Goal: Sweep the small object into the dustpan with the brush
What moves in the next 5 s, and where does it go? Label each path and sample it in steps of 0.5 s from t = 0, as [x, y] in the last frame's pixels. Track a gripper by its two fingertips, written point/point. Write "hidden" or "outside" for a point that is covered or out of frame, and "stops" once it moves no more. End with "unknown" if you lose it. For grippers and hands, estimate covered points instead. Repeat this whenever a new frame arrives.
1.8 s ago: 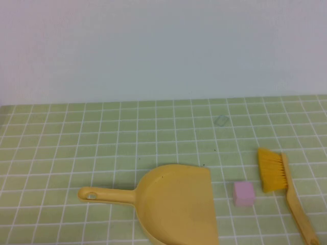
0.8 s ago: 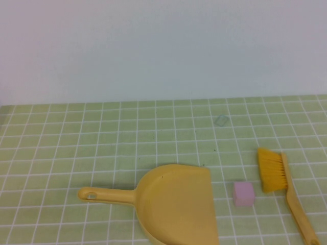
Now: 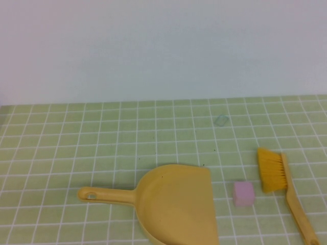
yellow hand brush: [286, 190] [286, 190] [286, 190] [286, 190] [286, 190] [285, 190] [283, 182] [266, 127] [212, 90] [163, 86] [139, 87]
robot's left gripper: outside outside [28, 178]/[28, 178] [73, 143]/[73, 143] [75, 142]/[75, 142] [75, 138]/[75, 138] [88, 131]/[88, 131] [119, 95]/[123, 90] [149, 112]/[161, 106] [173, 123]/[195, 121] [168, 119]/[185, 115]
robot's right gripper: outside outside outside [302, 219]/[318, 212] [295, 235]/[314, 230] [306, 239]/[316, 235] [309, 231]/[309, 231] [299, 167]/[299, 167] [228, 134]/[228, 134] [185, 146]/[185, 146] [159, 159]/[159, 159]

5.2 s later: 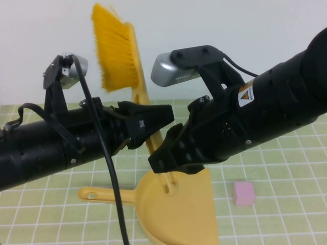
yellow hand brush: [133, 89] [136, 86] [141, 89] [155, 98] [171, 111] [174, 113] [173, 113] [192, 100] [259, 82] [289, 116] [297, 118]
robot's left gripper: [168, 116]/[177, 114] [169, 115]/[175, 113] [169, 115]/[175, 113] [193, 132]/[197, 130] [204, 146]/[208, 143] [205, 146]/[209, 144] [204, 145]/[208, 142] [204, 137]/[218, 134] [159, 136]/[182, 150] [73, 166]/[89, 190] [102, 166]/[107, 192]
robot's right gripper: [155, 164]/[155, 164] [149, 167]/[161, 159] [191, 154]/[214, 140] [240, 183]/[246, 180] [234, 190]/[223, 185] [191, 211]/[181, 202] [164, 189]/[163, 189] [176, 172]/[176, 172] [267, 173]/[267, 173] [310, 192]/[310, 192] [310, 184]/[310, 184]

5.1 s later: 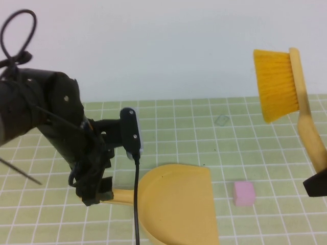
yellow hand brush: [298, 117] [292, 134] [298, 155] [305, 183] [295, 204] [238, 177] [273, 190] [244, 189] [257, 169] [269, 163] [266, 174]
yellow dustpan: [166, 203] [166, 203] [175, 202] [189, 199] [189, 199] [191, 195] [191, 194] [192, 193] stops
pink cube: [244, 193] [244, 193] [245, 193] [247, 193] [247, 193] [228, 185] [219, 184] [196, 184] stops
robot's left gripper: [105, 170]/[107, 196] [110, 186]/[110, 211] [109, 201]/[108, 211] [131, 196]/[131, 206] [130, 195]/[130, 205] [133, 191]/[132, 201] [133, 193]/[133, 203] [135, 200]/[135, 210] [134, 192]/[134, 206] [133, 182]/[134, 197] [106, 168]/[107, 174]
robot's right gripper: [310, 185]/[310, 185] [311, 194]/[311, 194] [325, 209]/[325, 209] outside outside [254, 229]/[254, 229] outside [266, 244]/[266, 244] [274, 219]/[274, 219] [287, 210]/[287, 210] [279, 235]/[279, 235]

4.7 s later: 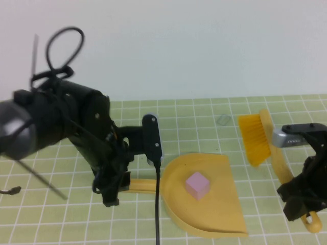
yellow hand brush: [275, 164] [259, 180] [257, 199] [258, 197] stops
robot's left gripper: [127, 174]/[128, 190] [90, 157]/[90, 158] outside outside outside outside outside outside outside outside outside
robot's right gripper: [293, 217]/[293, 217] [270, 236]/[270, 236] outside [275, 220]/[293, 217] [323, 174]/[323, 174] outside outside outside outside outside outside

